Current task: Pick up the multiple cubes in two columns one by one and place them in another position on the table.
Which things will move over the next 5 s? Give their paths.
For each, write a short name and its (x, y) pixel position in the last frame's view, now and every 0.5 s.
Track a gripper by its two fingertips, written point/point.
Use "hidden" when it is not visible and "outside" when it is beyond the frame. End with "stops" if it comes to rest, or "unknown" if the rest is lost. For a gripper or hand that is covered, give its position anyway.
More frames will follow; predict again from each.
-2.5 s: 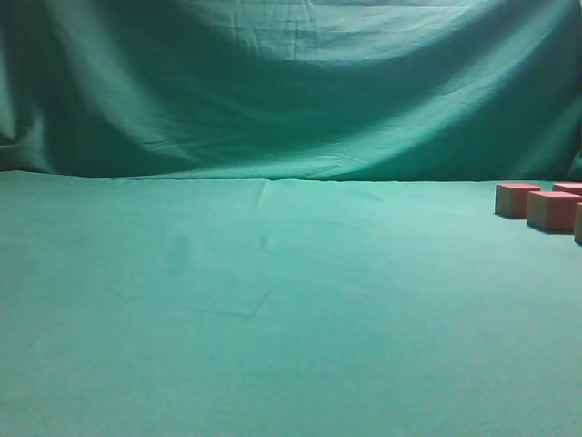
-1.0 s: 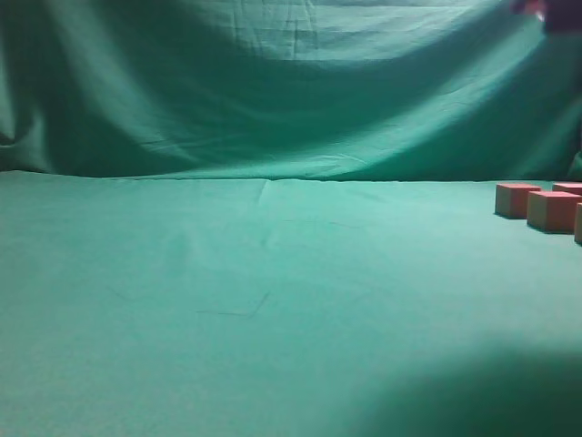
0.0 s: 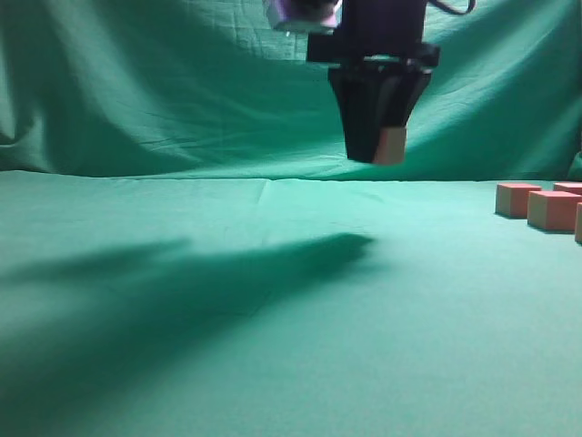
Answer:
pink cube: (384, 145) (373, 172) (363, 199) (361, 207) stops
black robot gripper: (362, 160)/(394, 153) (352, 186)/(384, 178) (342, 212)/(375, 203) (329, 224)/(382, 209) (317, 181)/(390, 166) (313, 76)/(387, 69) outside outside outside outside outside

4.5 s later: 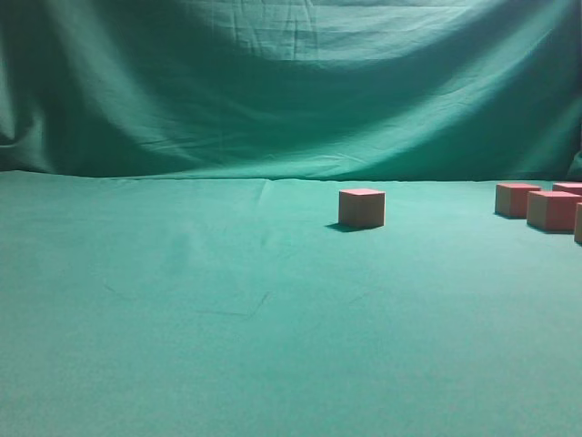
pink cube: hidden hidden hidden (347, 25) (304, 98) (291, 159) (293, 188) (300, 199) (303, 203) stops
black robot gripper: outside outside outside (331, 39)/(355, 38) (297, 113)/(309, 107) (287, 175)/(294, 167) (289, 204)/(295, 196) (299, 216)/(302, 207) (302, 220)/(305, 211) (296, 223)/(307, 209) (294, 224)/(307, 208)

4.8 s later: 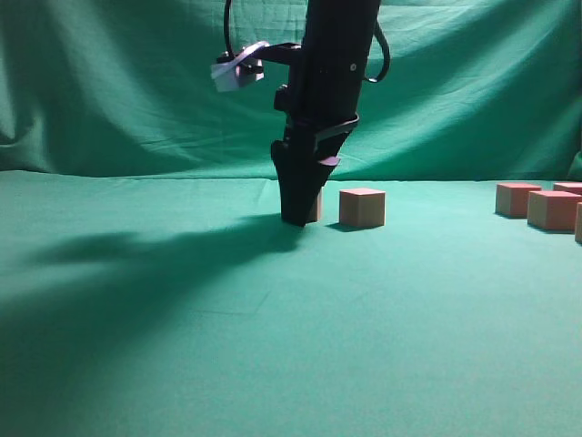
pink cube: hidden hidden hidden hidden hidden hidden hidden hidden (552, 91) (436, 49) (262, 77)
black robot gripper: (294, 224)/(307, 208) outside outside outside outside outside outside outside (521, 111)/(571, 104) (406, 66)/(453, 59) (235, 91)/(278, 86)

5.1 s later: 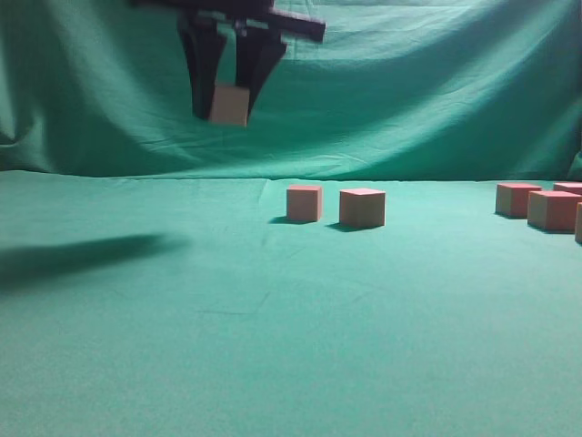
pink cube: (229, 105) (243, 164) (244, 190) (246, 196) (246, 204) stops
black robot gripper: (203, 118)/(246, 114) (222, 181)/(262, 176) (224, 208)/(264, 202) (227, 213)/(267, 207) (217, 216)/(270, 208) (217, 183)/(273, 174) (217, 151)/(276, 141) (221, 81)/(284, 71) outside outside outside

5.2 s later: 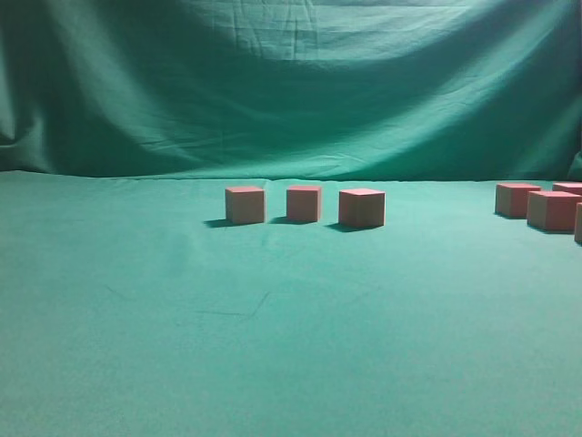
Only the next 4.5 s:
pink cube: hidden hidden hidden hidden hidden (306, 3) (261, 70) (200, 166) (204, 189) (207, 210)
black robot gripper: outside outside outside outside outside outside outside (175, 167)/(225, 169) (180, 190)/(227, 193) (184, 211)/(230, 212)

